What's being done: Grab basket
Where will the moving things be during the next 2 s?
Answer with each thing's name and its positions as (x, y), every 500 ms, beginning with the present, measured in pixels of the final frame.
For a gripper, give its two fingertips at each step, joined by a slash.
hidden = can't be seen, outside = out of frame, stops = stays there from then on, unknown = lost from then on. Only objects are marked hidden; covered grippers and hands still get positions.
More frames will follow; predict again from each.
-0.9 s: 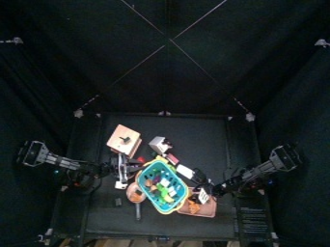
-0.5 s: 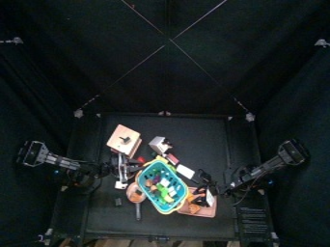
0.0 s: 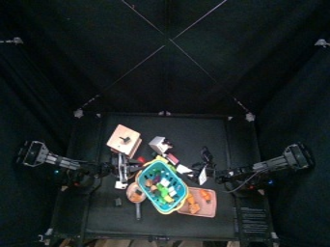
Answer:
robot's right gripper: (183, 173)/(189, 166) (178, 177)/(185, 168) (170, 178)/(177, 169) (170, 173)/(173, 168) (170, 172)/(172, 170)

